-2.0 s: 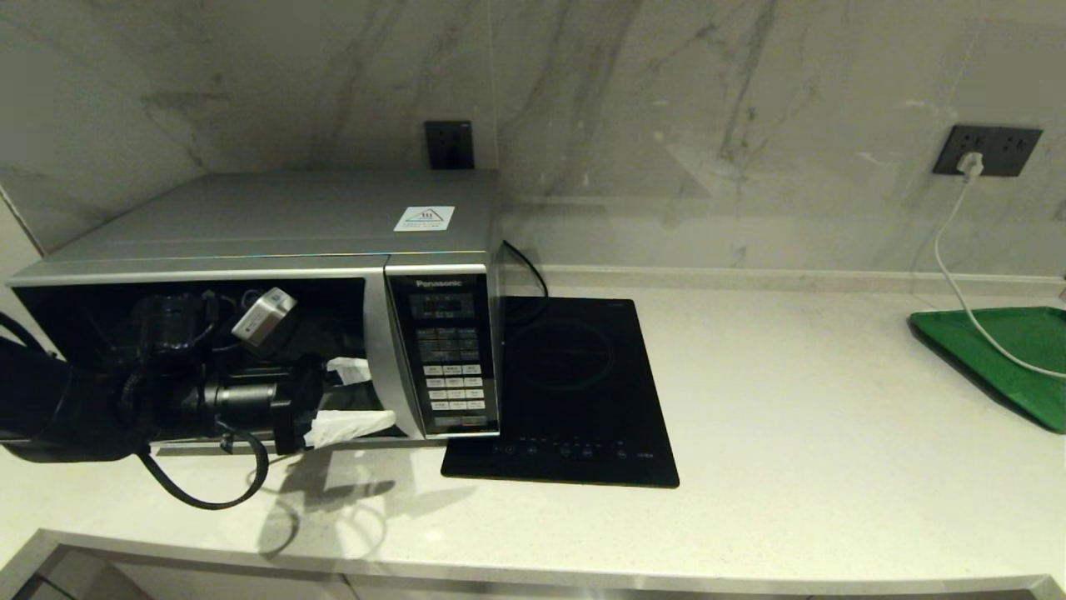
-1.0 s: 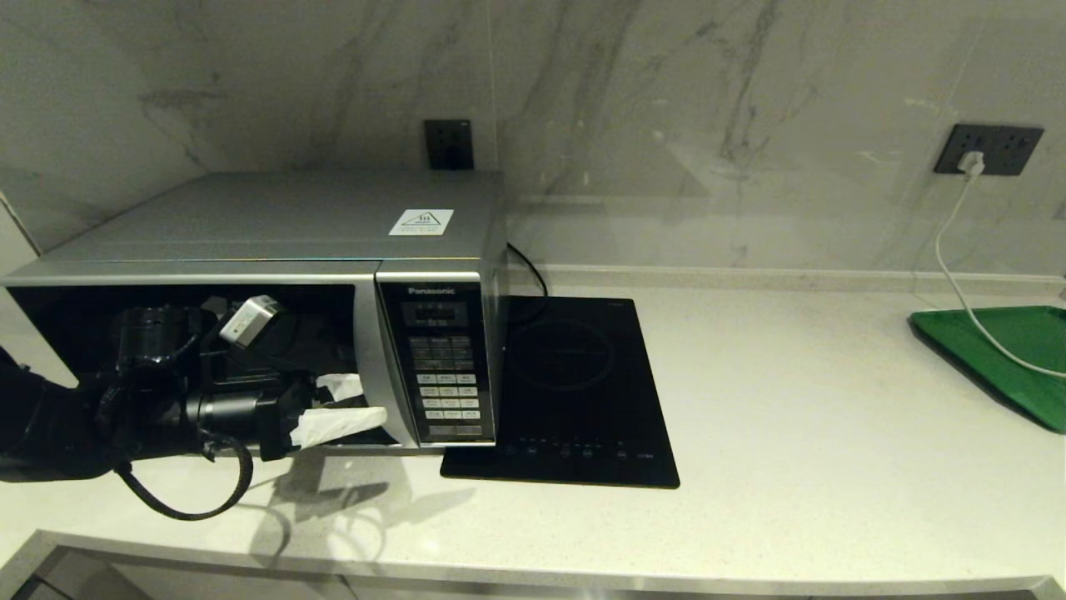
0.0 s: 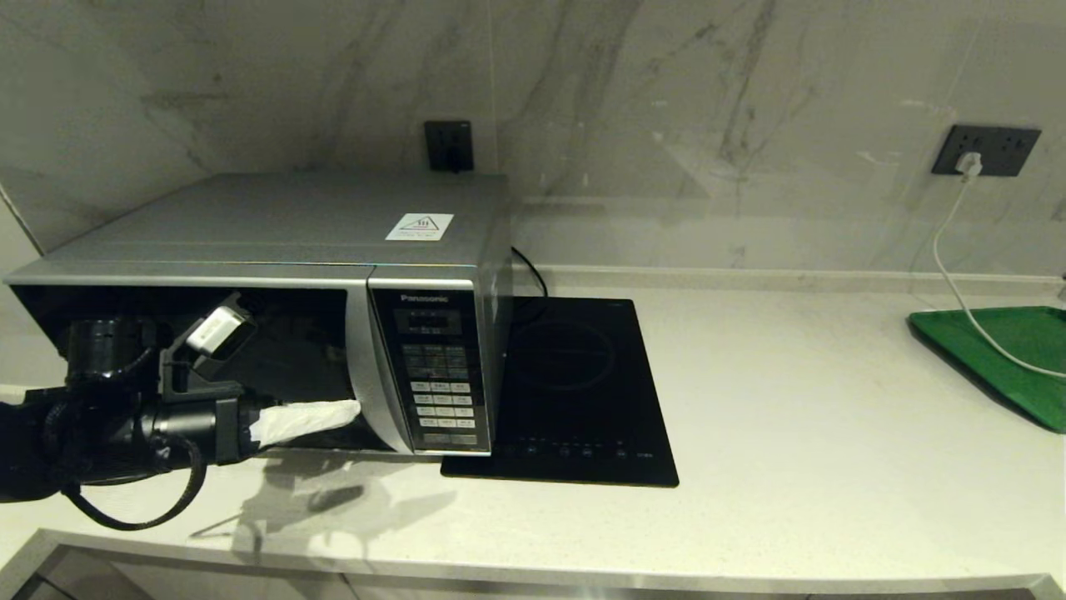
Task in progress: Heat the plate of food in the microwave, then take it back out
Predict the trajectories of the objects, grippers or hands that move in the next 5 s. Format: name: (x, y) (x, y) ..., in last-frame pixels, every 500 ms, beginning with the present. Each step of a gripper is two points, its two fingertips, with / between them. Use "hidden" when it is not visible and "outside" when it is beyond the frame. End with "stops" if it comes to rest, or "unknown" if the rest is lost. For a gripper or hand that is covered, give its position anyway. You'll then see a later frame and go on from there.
robot's left gripper: (357, 412)/(359, 418) (355, 400)/(358, 432) (383, 397)/(384, 434) (400, 404)/(397, 431) (349, 423)/(338, 430) (297, 430)/(301, 433) (189, 411)/(205, 410) (23, 179)/(24, 179) (105, 167)/(109, 167) (226, 198)/(229, 198) (273, 233)/(275, 233)

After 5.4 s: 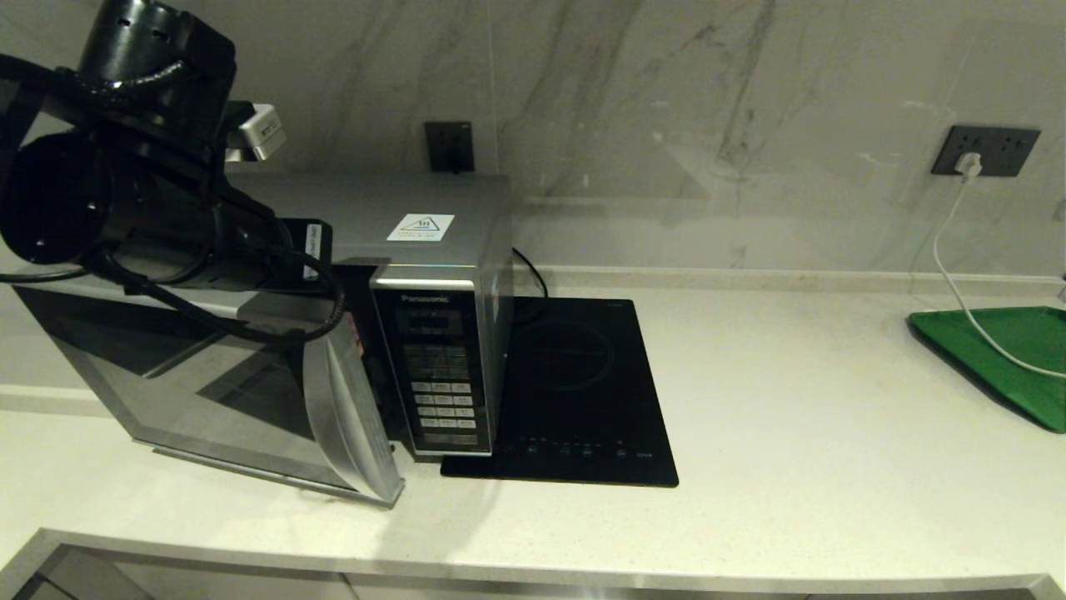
microwave door: (225, 382) (219, 389) (182, 425) (121, 452) (57, 452) (33, 447) stops
robot's left gripper: (308, 266)/(311, 266) (320, 297)/(322, 297) (286, 315)/(289, 315) (165, 375)/(168, 375) outside (2, 435)/(7, 435) (180, 474)/(183, 473) (255, 418)/(257, 416) (235, 435)/(264, 400) (259, 444)/(291, 373) (248, 444)/(273, 363)

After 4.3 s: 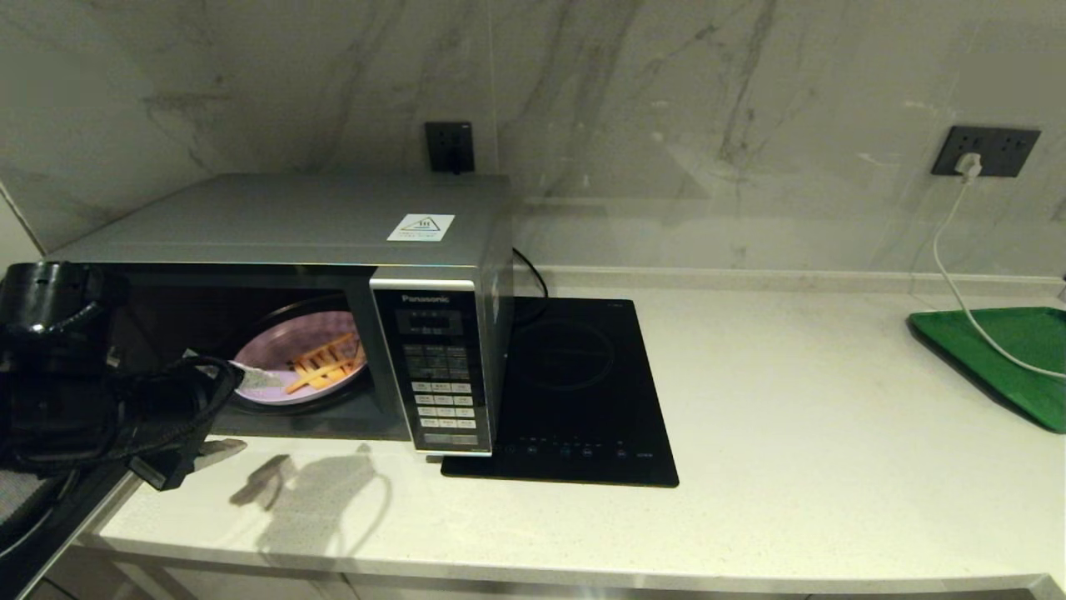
purple plate of fries: (303, 357) (303, 357) (303, 357) (303, 357) (301, 359) (295, 361) (304, 363) (303, 358) (297, 345) (287, 372) (290, 424)
robot's left gripper: (240, 441)/(275, 378) (256, 440)/(281, 361) (242, 447)/(267, 365) (245, 458)/(275, 379) (252, 462)/(281, 389) (265, 433)/(272, 418) (267, 427)/(269, 423) (264, 408)/(266, 404) (258, 390)/(259, 386) (230, 424)/(232, 420) (196, 504)/(200, 500)

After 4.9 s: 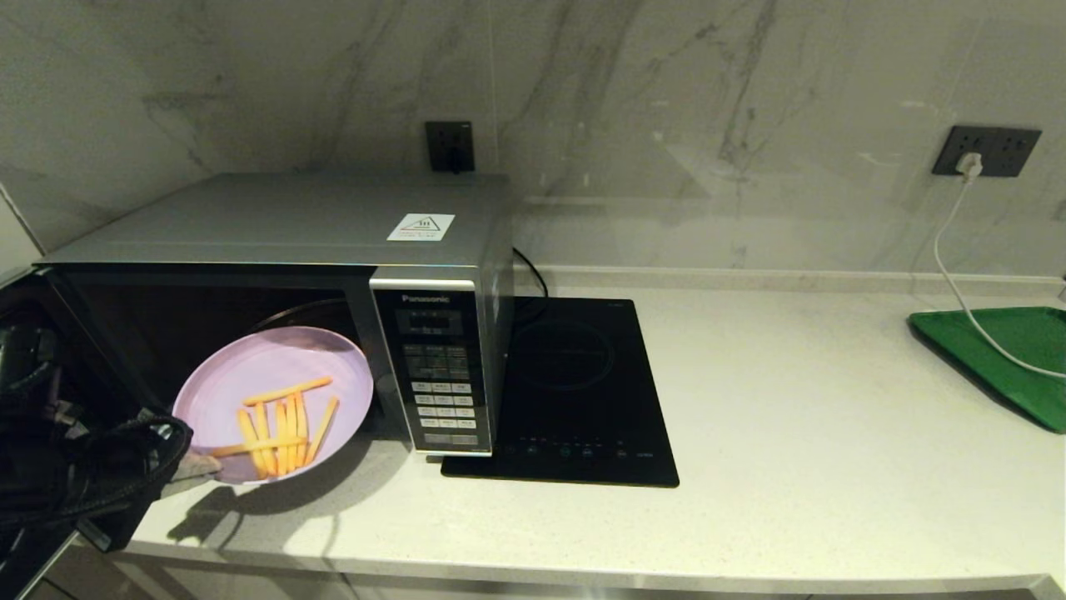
purple plate of fries: (273, 405) (336, 478) (410, 537) (499, 555) (566, 510) (615, 511) (614, 500) stops
robot's left gripper: (205, 474)/(208, 470) (220, 549)/(224, 545) (306, 579)/(311, 576) (401, 569)/(406, 567) (479, 512)/(483, 510) (522, 499)/(526, 497) (529, 493)/(532, 492) (524, 493)/(527, 492) (503, 494)/(530, 484) (473, 496)/(532, 470) (435, 503)/(497, 473)

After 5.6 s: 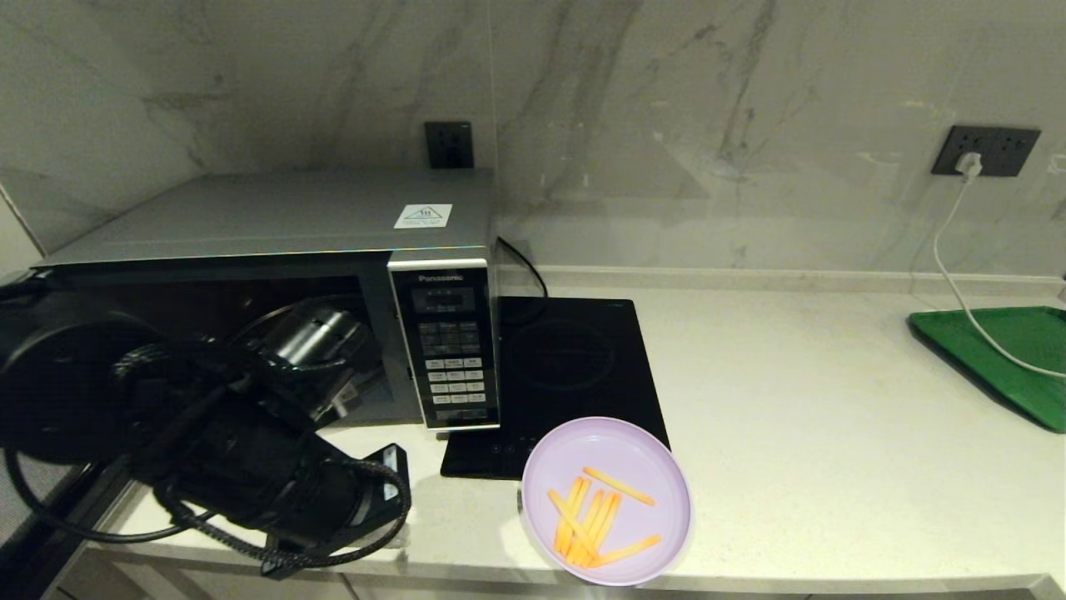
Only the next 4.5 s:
robot's left gripper: (394, 534)/(396, 533) (189, 548)/(192, 547) outside outside outside outside outside stops

